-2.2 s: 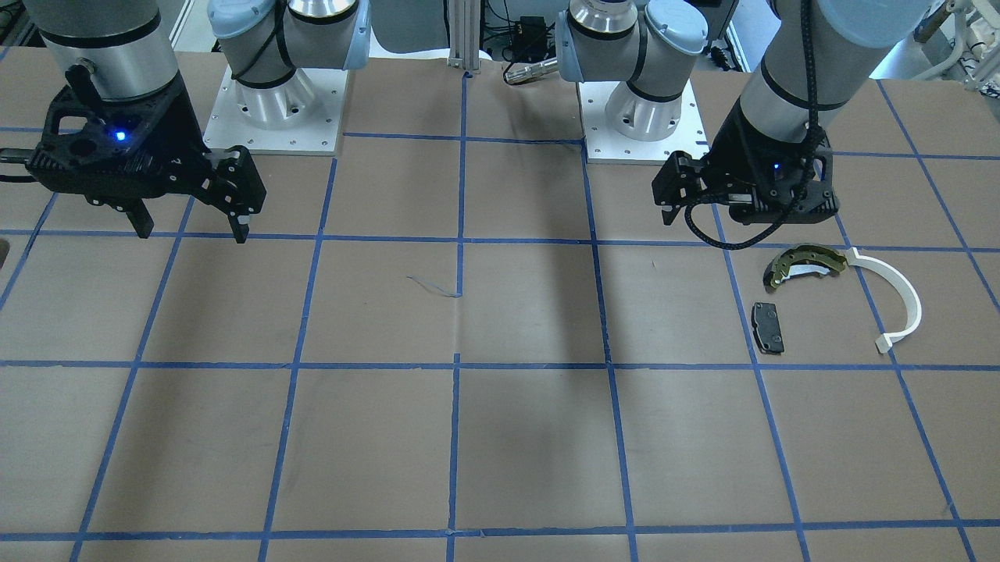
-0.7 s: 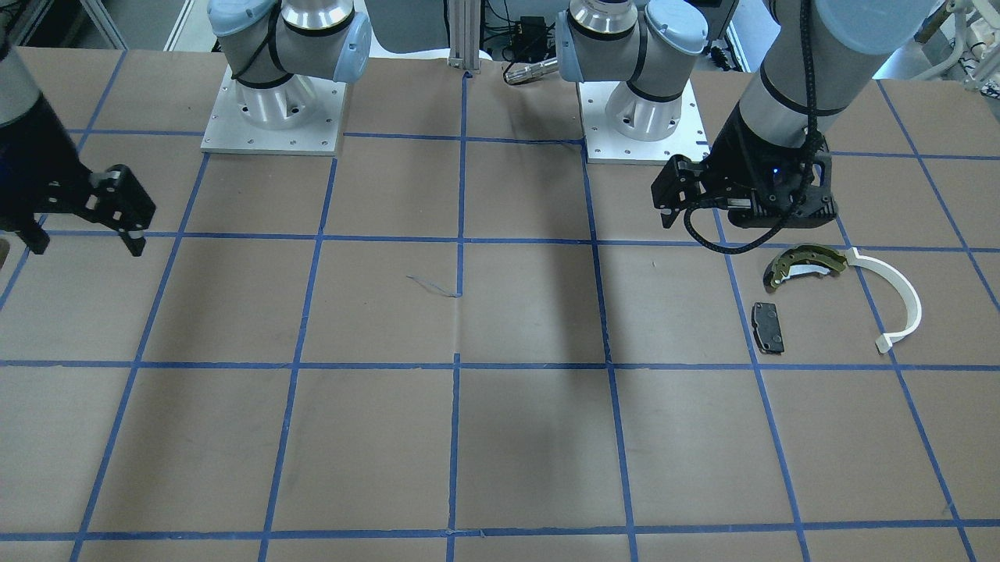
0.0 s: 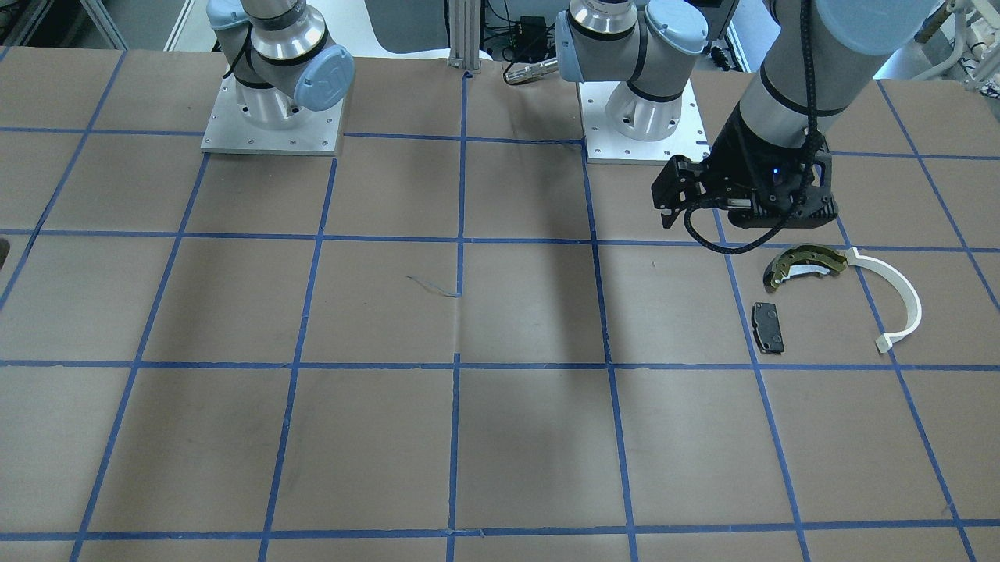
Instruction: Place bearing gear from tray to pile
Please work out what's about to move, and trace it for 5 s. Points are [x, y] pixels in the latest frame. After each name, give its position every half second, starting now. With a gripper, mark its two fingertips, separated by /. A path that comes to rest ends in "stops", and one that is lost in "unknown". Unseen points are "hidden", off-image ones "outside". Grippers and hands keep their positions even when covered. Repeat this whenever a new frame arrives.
robot's right gripper: outside outside outside outside outside outside outside outside outside outside [62, 307]/[43, 319]

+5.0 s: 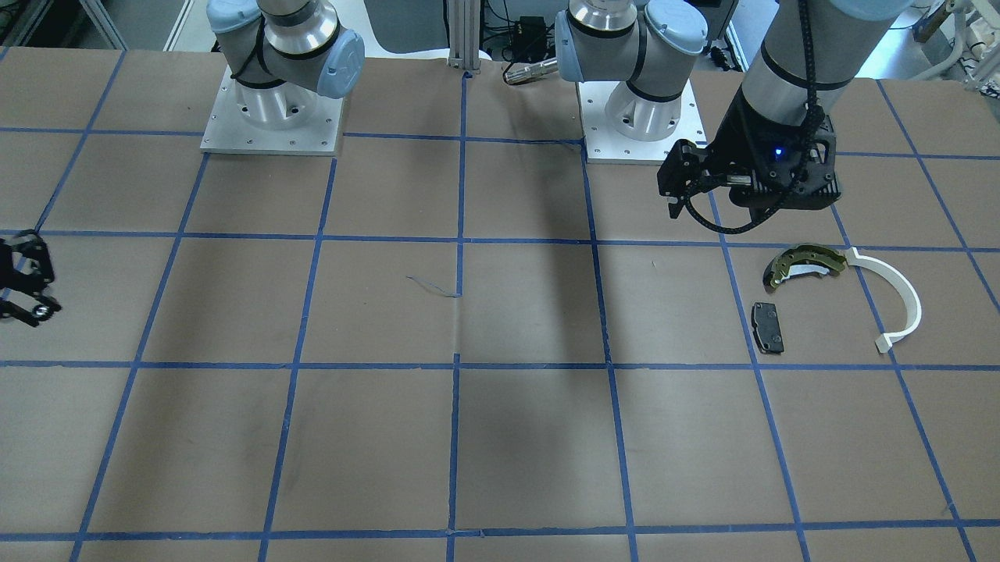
robot's left gripper: [746, 217]/[673, 214] [735, 218]/[663, 214] [738, 221]/[665, 217] [736, 232]/[664, 228] [729, 236]/[659, 231] [709, 260]/[640, 257] [632, 307]/[566, 307] [556, 336]/[495, 336] [522, 353]/[465, 353] [511, 342]/[459, 342] [508, 341]/[465, 340]
robot's right gripper: [55, 306]/[37, 319] [284, 325]/[265, 332] [452, 349]/[436, 352] [480, 343]/[462, 345] [469, 335]/[410, 343] [320, 302]/[248, 317] [106, 280]/[25, 298] outside outside outside outside

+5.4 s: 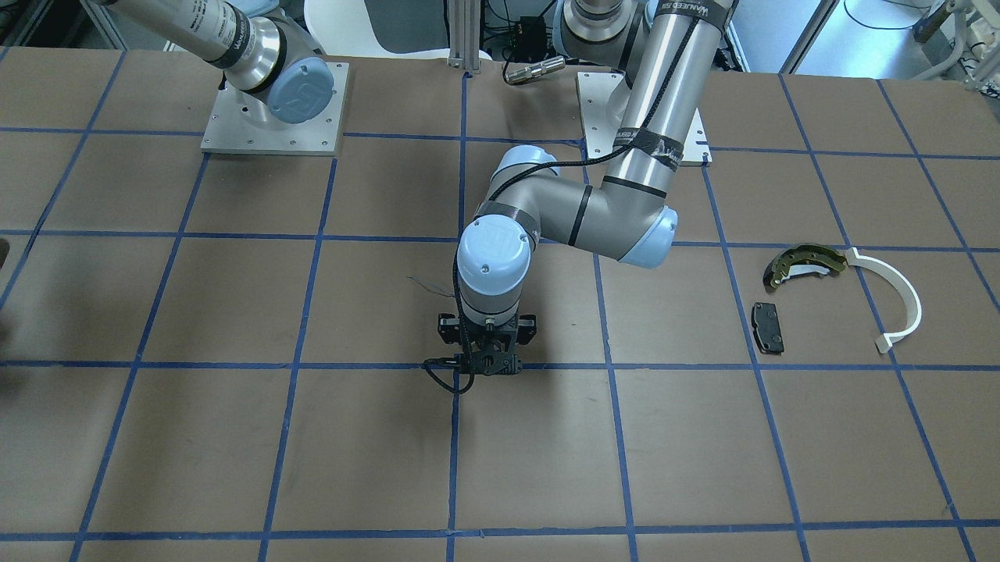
robot's left gripper: [505, 346]/[466, 345] [493, 345]/[476, 344] [496, 347]/[488, 347] [581, 354]/[573, 354] [700, 343]/[691, 343] [780, 313]/[771, 313] [824, 301]/[816, 300] [819, 317]/[811, 316] [805, 319]/[797, 318] [821, 320]/[789, 316] [853, 338]/[798, 332]
robot's right gripper: outside outside outside outside outside [183, 305]/[166, 307] [370, 299]/[355, 298] [465, 309]/[452, 308] [488, 316]/[471, 315] [474, 315]/[418, 314] [367, 255]/[292, 257]

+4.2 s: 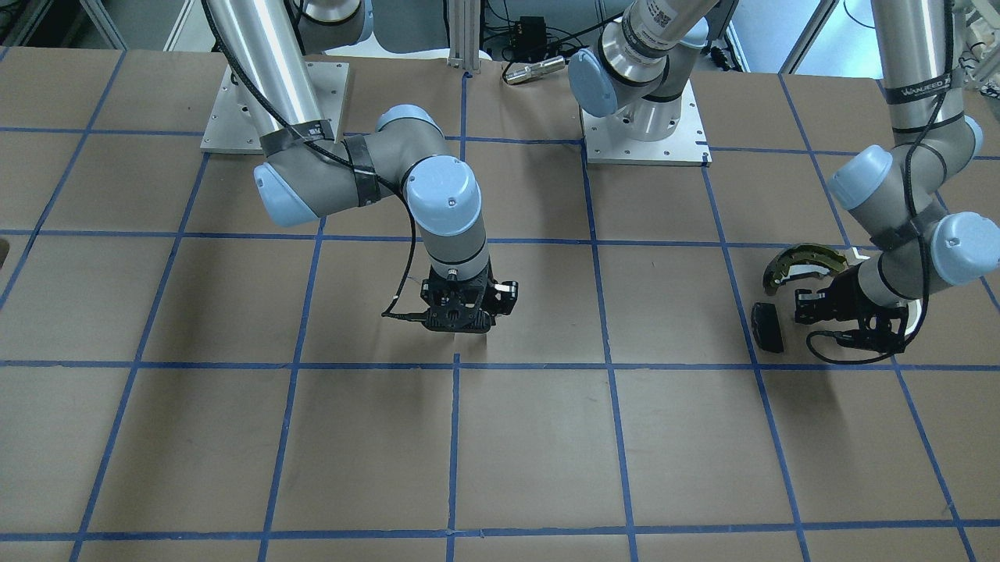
robot's left gripper: [804, 319]/[796, 318] [832, 322]/[792, 317] [837, 352]/[779, 345] [705, 368]/[645, 363] [590, 347]/[531, 341] [525, 331]/[471, 322] [510, 323]/[459, 313] [507, 324]/[461, 315] [493, 325]/[474, 321] [499, 332]/[485, 330] [630, 358]/[614, 356]
robot's right gripper: [491, 318]/[462, 316] [453, 307]/[390, 306] [317, 224]/[237, 226] [252, 170]/[167, 166] [271, 171]/[193, 161] [276, 175]/[199, 166] [272, 180]/[194, 169] [268, 191]/[189, 181] stops

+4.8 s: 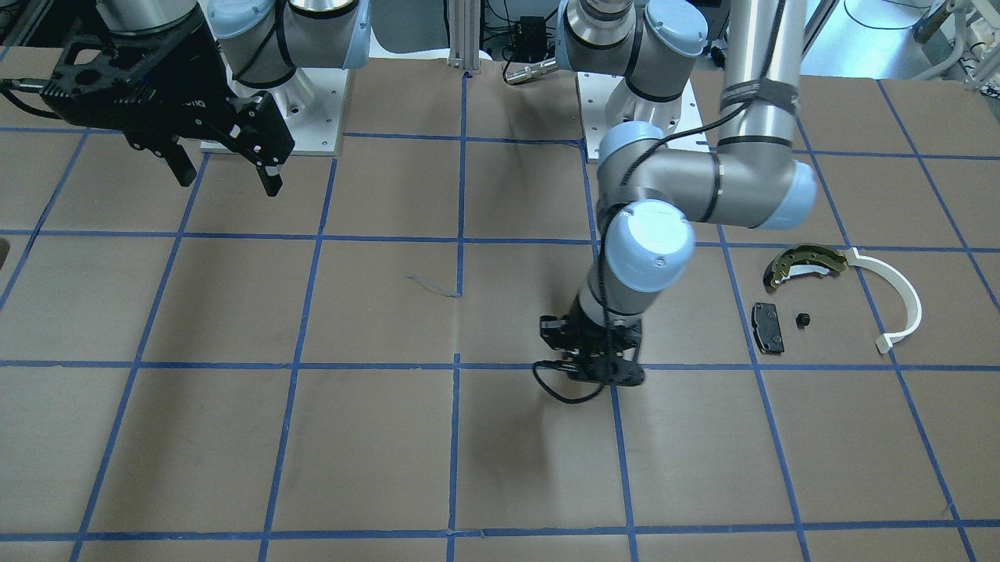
robot's left gripper: [575, 353]/[560, 352] [757, 356]/[740, 355] [867, 333]/[851, 332] [871, 327]/[856, 325] [842, 331]/[828, 328] [827, 329]/[814, 327] [825, 327]/[812, 324] [833, 328]/[810, 322] [864, 334]/[829, 326] [895, 325]/[840, 323] [861, 291]/[790, 292]
robot's right gripper: [273, 190]/[194, 181] [273, 190]/[195, 181] [274, 190]/[195, 181] [274, 191]/[196, 182] [274, 191]/[196, 182] [274, 190]/[196, 182] [274, 191]/[196, 182] [275, 191]/[196, 182] [274, 191]/[196, 182] [275, 190]/[196, 182] [277, 168]/[199, 161]

